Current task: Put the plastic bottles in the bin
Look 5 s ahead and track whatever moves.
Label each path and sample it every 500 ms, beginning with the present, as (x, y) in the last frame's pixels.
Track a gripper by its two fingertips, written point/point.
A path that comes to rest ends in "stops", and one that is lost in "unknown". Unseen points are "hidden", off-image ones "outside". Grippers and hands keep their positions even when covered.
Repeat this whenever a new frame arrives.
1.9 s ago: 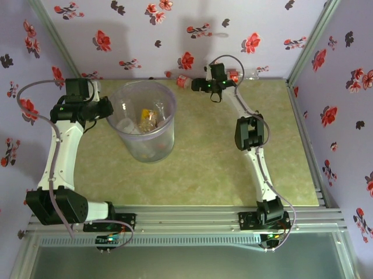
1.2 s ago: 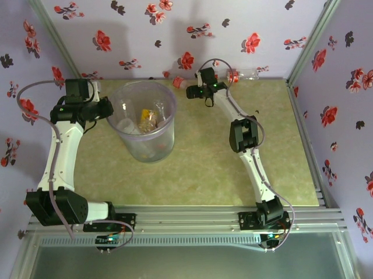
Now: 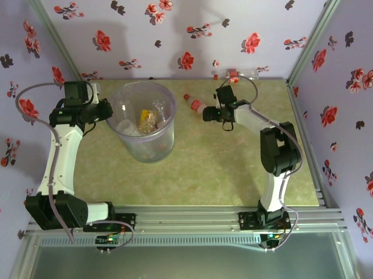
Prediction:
translucent plastic bin: (143, 121) (143, 121) (146, 121) (151, 121) (158, 122) (168, 123) stops
clear bottle with red cap and label: (202, 109) (204, 111) (204, 112) (206, 107) (215, 82) (199, 65) (174, 79) (169, 97) (173, 108) (176, 116) (173, 114)
robot's left gripper: (108, 110)/(109, 109) (108, 109)/(109, 109) (111, 108)/(112, 108) (118, 107)/(119, 107) (126, 104)/(127, 104) (139, 103)/(140, 103) stops
robot's right gripper: (207, 116)/(221, 116) (201, 107)/(218, 103) (197, 114)/(210, 110) (202, 108)/(211, 105) (213, 84)/(222, 83) (201, 61)/(210, 58) (169, 84)/(174, 80) (167, 102)/(174, 92) (167, 86)/(175, 77) (158, 102)/(163, 97) (164, 100)/(172, 93)

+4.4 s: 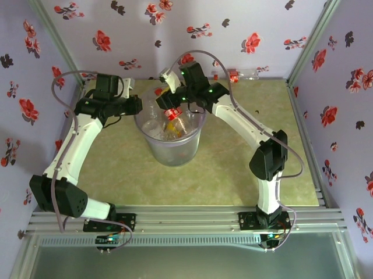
translucent plastic bin: (171, 124) (169, 124) (167, 123) (163, 120) (150, 112) stops
clear bottle with red cap and label: (176, 116) (174, 115) (171, 113) (167, 110) (152, 101) stops
clear bottle with red cap and label: (238, 76) (238, 76) (238, 76) (238, 76) (237, 76) (231, 77) (225, 77) (210, 88) (198, 99) (191, 105) (190, 109)
robot's left gripper: (140, 105)/(141, 105) (140, 105)/(141, 105) (138, 104)/(139, 104) (132, 103)/(133, 103) (116, 99)/(117, 98) (113, 97)/(119, 94) stops
robot's right gripper: (157, 101)/(162, 95) (162, 104)/(169, 97) (202, 67)/(213, 66) (247, 69)/(255, 76) (256, 68)/(264, 78) (255, 72)/(262, 82) (240, 75)/(247, 82) (219, 86)/(229, 89) (205, 86)/(221, 83) (190, 104)/(204, 101) (193, 118)/(205, 116)

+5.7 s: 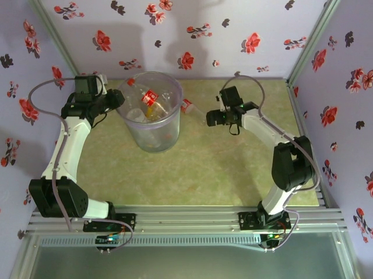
translucent plastic bin: (150, 112) (150, 112) (154, 111) (159, 110) (164, 110) (166, 110) (167, 110) (168, 111) (172, 110) (186, 108) (190, 108)
clear bottle with red cap and label: (152, 101) (152, 101) (156, 100) (160, 99) (167, 98) (168, 99) (169, 100) (170, 101) (174, 101) (187, 98) (192, 98)
clear bottle with red cap and label: (190, 109) (190, 109) (199, 86) (207, 63) (177, 60) (171, 73) (177, 84) (177, 86) (182, 87) (197, 86) (204, 88)
robot's left gripper: (117, 99)/(121, 97) (117, 99)/(122, 97) (117, 99)/(122, 97) (126, 97)/(130, 94) (135, 95)/(139, 93) (136, 94)/(139, 92) (137, 93)/(140, 92) (138, 94)/(141, 92) (142, 91)/(145, 90) (157, 88)/(161, 87) (143, 84)/(162, 80)
robot's right gripper: (211, 120)/(228, 118) (193, 116)/(208, 112) (195, 118)/(203, 116) (212, 83)/(222, 81) (175, 82)/(185, 78) (173, 90)/(185, 84) (174, 76)/(186, 70) (169, 76)/(178, 72) (174, 85)/(187, 78) (231, 75)/(248, 74) (246, 116)/(268, 119)

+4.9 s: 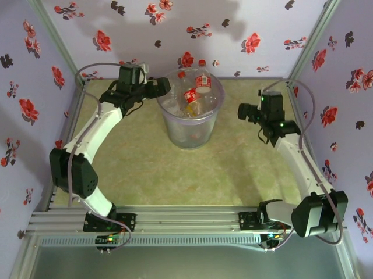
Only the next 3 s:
robot's left gripper: (148, 89)/(167, 84) (87, 99)/(111, 92) (87, 145)/(108, 138) (90, 135)/(111, 130) (97, 133)/(117, 129) (99, 131)/(120, 128) (99, 131)/(119, 128)
robot's right gripper: (244, 108)/(266, 111) (250, 128)/(272, 132) (248, 131)/(268, 134) (251, 132)/(271, 135) (250, 128)/(270, 132) (254, 127)/(274, 132) (254, 127)/(274, 131)

